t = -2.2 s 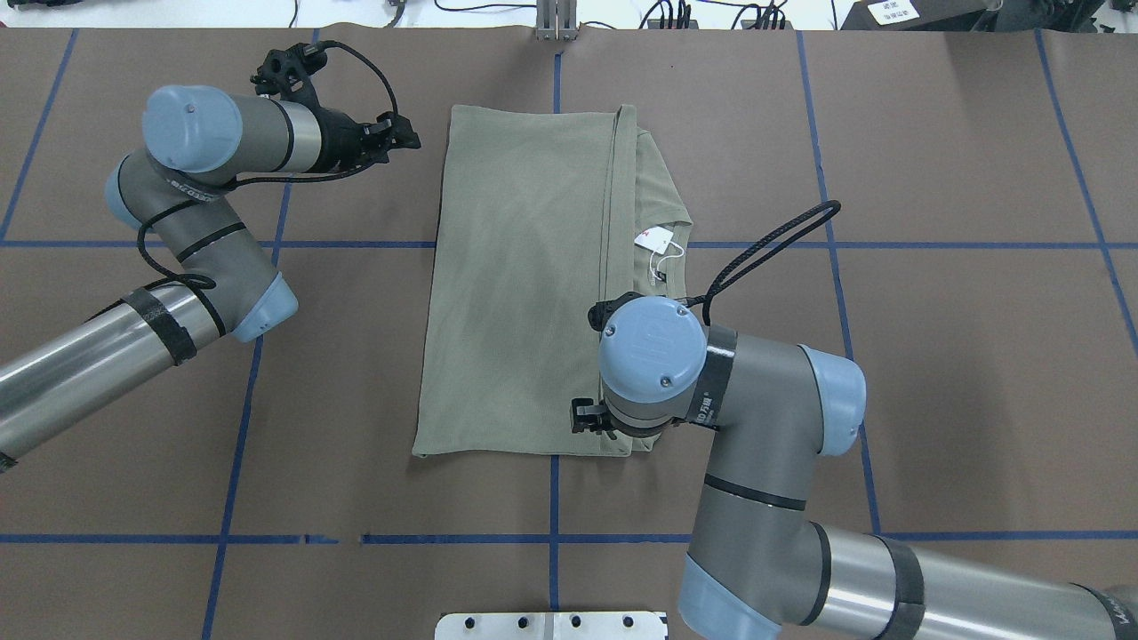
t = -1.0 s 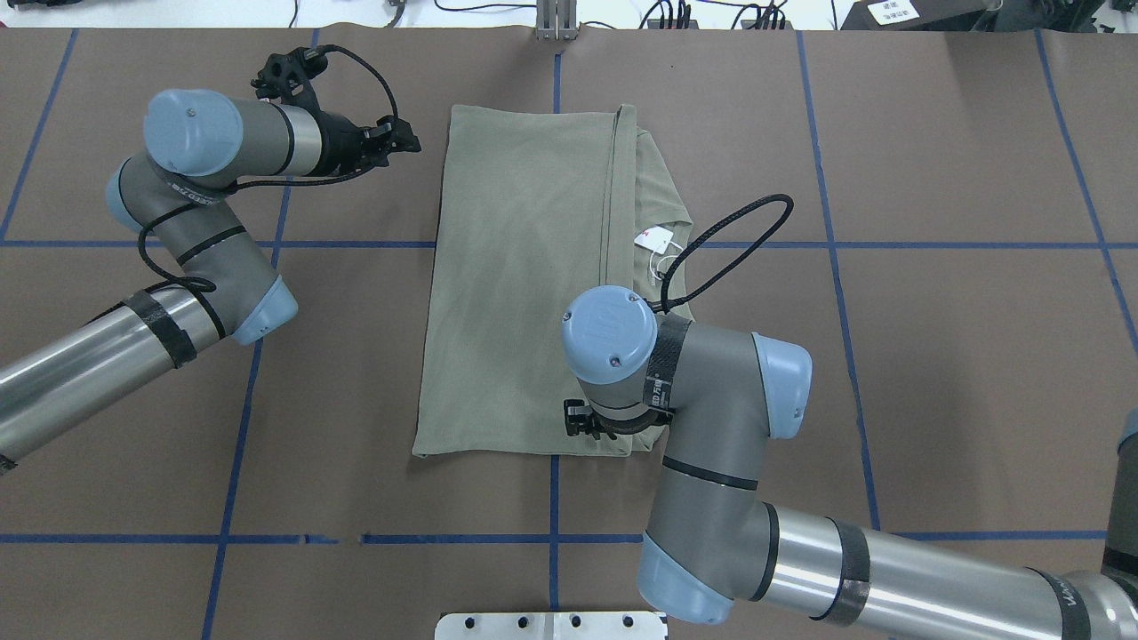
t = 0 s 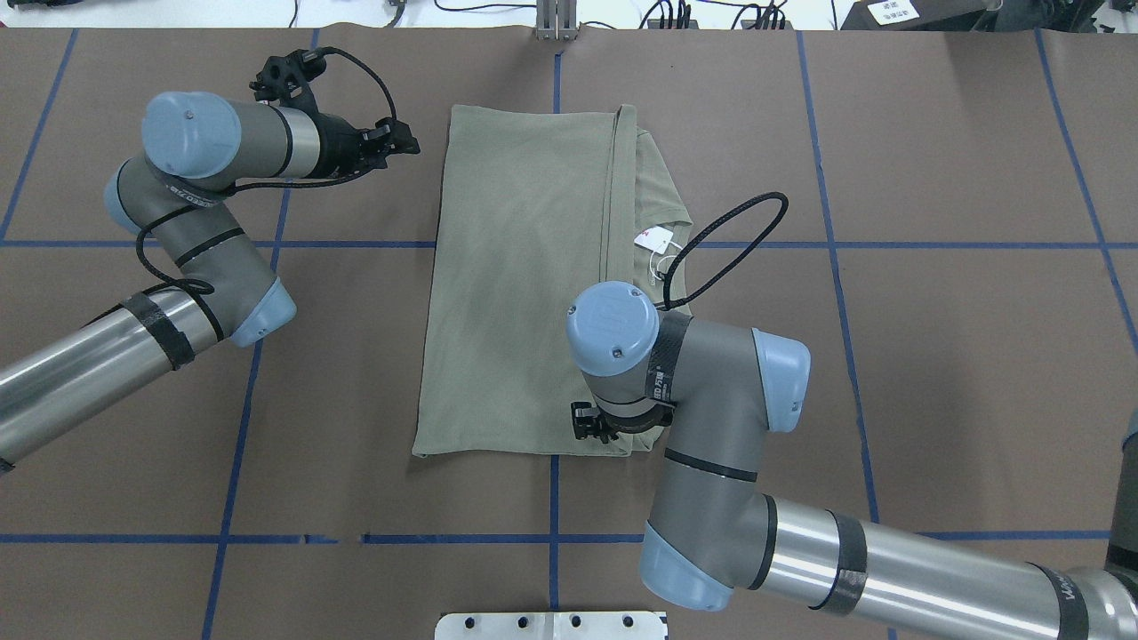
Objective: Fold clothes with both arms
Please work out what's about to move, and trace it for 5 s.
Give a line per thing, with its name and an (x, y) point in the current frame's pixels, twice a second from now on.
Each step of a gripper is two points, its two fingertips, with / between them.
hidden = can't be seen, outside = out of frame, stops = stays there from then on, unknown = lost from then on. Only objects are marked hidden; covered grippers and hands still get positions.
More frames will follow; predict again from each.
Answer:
robot's right gripper: (608, 437)/(675, 427) (682, 432)/(751, 418) (710, 443)/(781, 426) (642, 410)/(712, 393) (612, 393)/(666, 379) (614, 402)/(654, 390) (614, 411)/(648, 400) (629, 411)/(638, 409) (653, 414)/(654, 414) (675, 437)/(680, 436) (659, 424)/(709, 409)

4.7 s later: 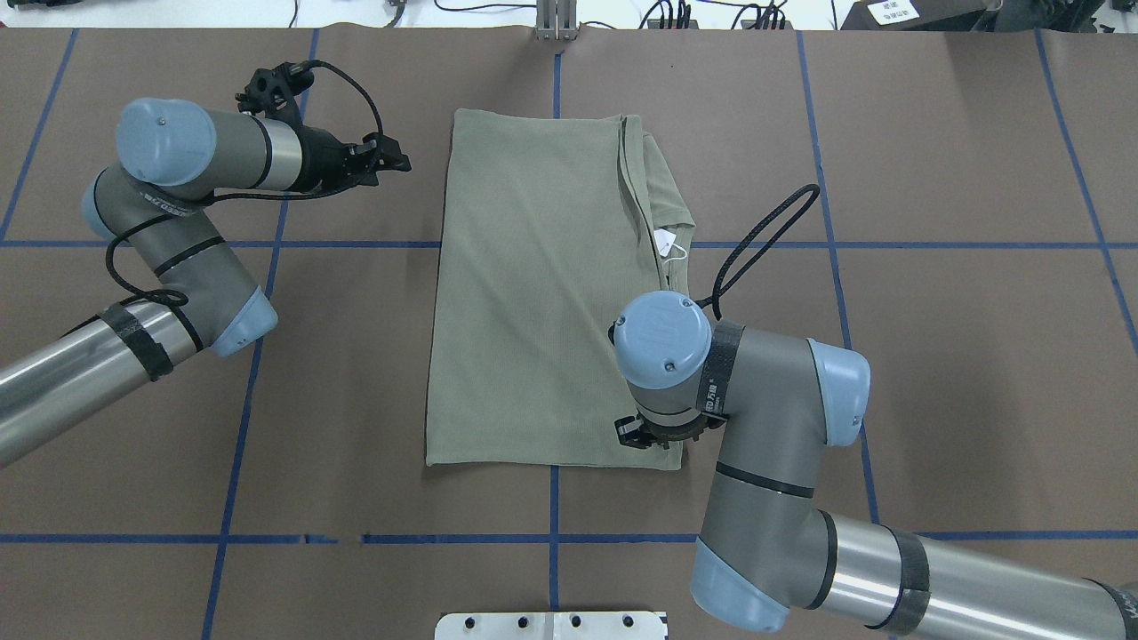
robot's left gripper: (378, 179)/(408, 165) (378, 179)/(408, 165) (378, 179)/(408, 165) (375, 179)/(405, 167) (374, 178)/(404, 165) (373, 177)/(403, 164) (372, 175)/(401, 162) (360, 175)/(389, 161) stops
robot's right gripper: (668, 441)/(689, 434) (658, 398)/(724, 379) (641, 298)/(704, 281) (635, 249)/(696, 235) (667, 221)/(725, 204) (717, 174)/(776, 153) (668, 214)/(732, 214) (629, 309)/(690, 334) (617, 389)/(674, 424) (617, 408)/(672, 445) (623, 409)/(673, 447)

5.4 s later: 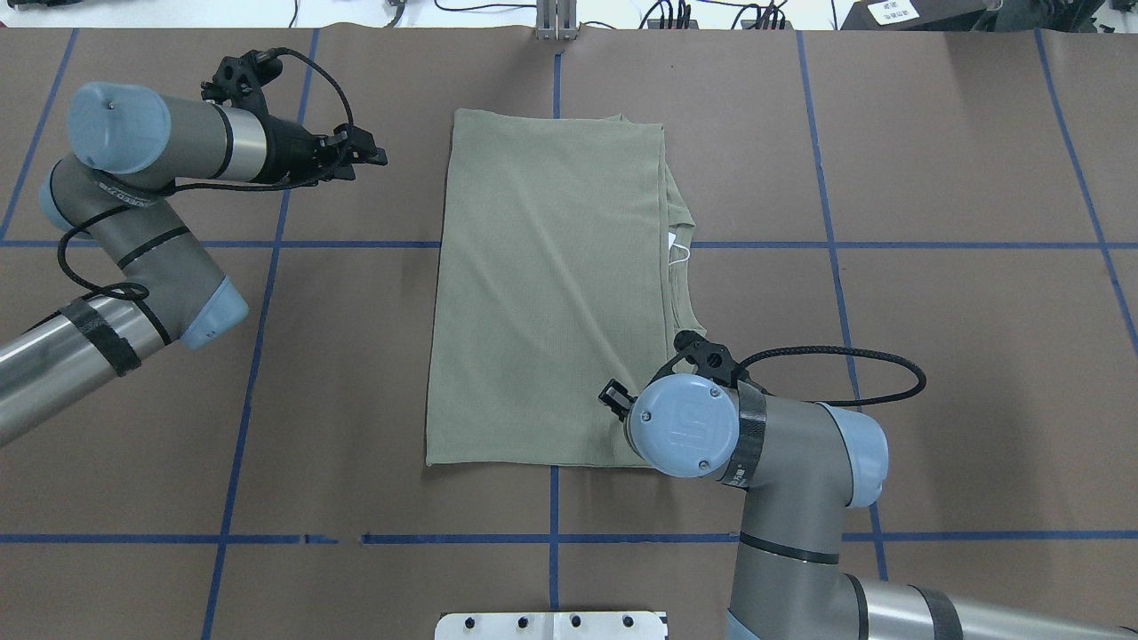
olive green shirt: (560, 293) (560, 293) (560, 293) (561, 294) (564, 297) (565, 299) (565, 300) (566, 301) (566, 301) (567, 302) (568, 320)
robot's left gripper: (355, 173)/(385, 159) (356, 170)/(385, 156) (357, 167)/(386, 153) (356, 167)/(385, 153) (348, 198)/(375, 175) (389, 339)/(419, 307) (420, 439)/(453, 409) (426, 461)/(456, 434) (431, 471)/(456, 450) (444, 467)/(448, 463) (456, 469)/(458, 468)
robot's right gripper: (624, 410)/(672, 447) (628, 414)/(669, 447) (649, 434)/(653, 437) (647, 429)/(651, 433) (657, 432)/(660, 435) stops

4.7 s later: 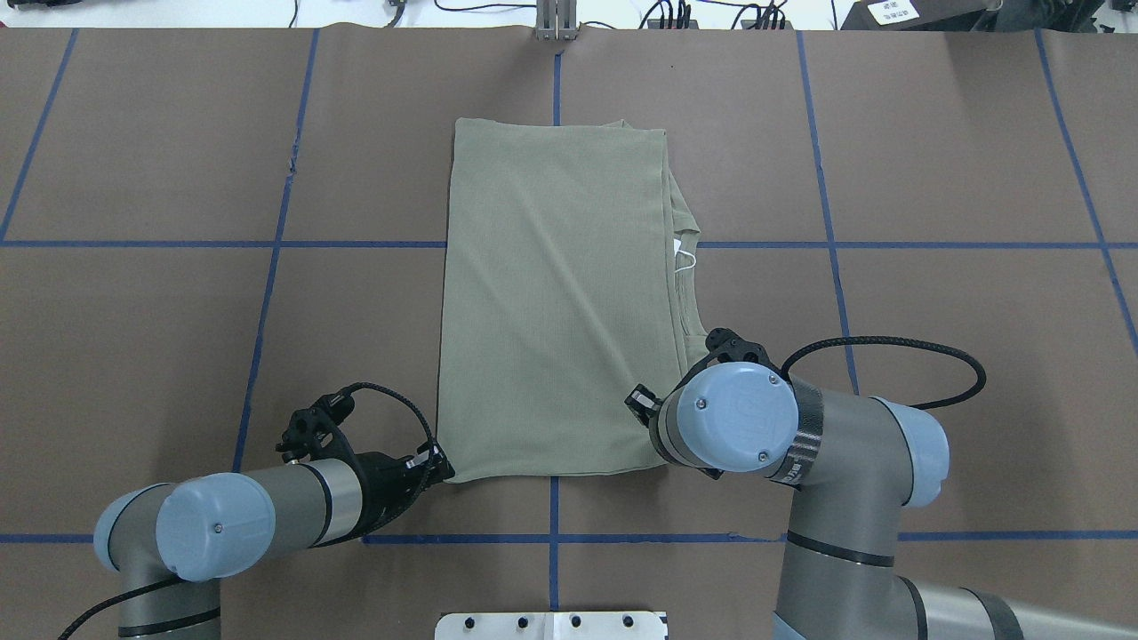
olive green shirt: (567, 302) (569, 329) (570, 357) (568, 326) (569, 307) (565, 299) (562, 291) stops
robot's left gripper: (447, 468)/(449, 467) (463, 474)/(464, 472) (466, 500)/(467, 499) (465, 422)/(467, 421) (448, 308)/(450, 307) (443, 240)/(444, 239) (438, 205)/(440, 203) (385, 169)/(415, 153) (348, 156)/(379, 144) (190, 145)/(223, 146) outside
robot's right gripper: (661, 434)/(664, 437) (664, 438)/(667, 441) (681, 453)/(685, 457) (681, 368)/(684, 372) (656, 281)/(659, 285) (633, 238)/(635, 242) (628, 224)/(633, 230) (691, 150)/(728, 175) (765, 124)/(819, 150) (963, 112)/(1023, 126) outside

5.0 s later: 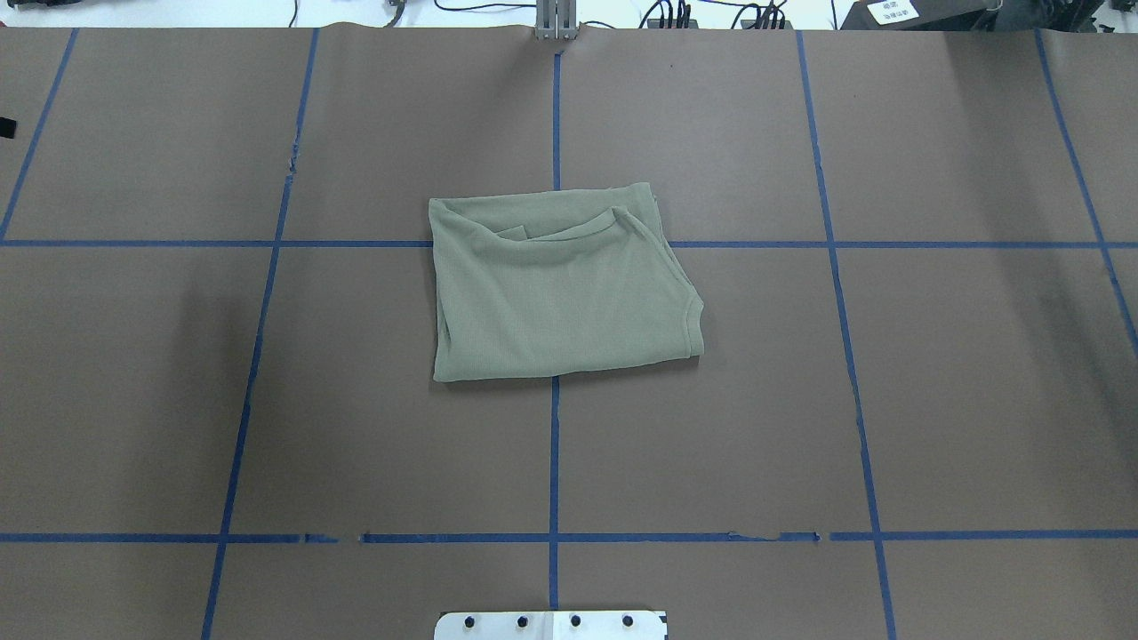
robot's left gripper: outside/(15, 130) outside outside outside outside outside outside stops

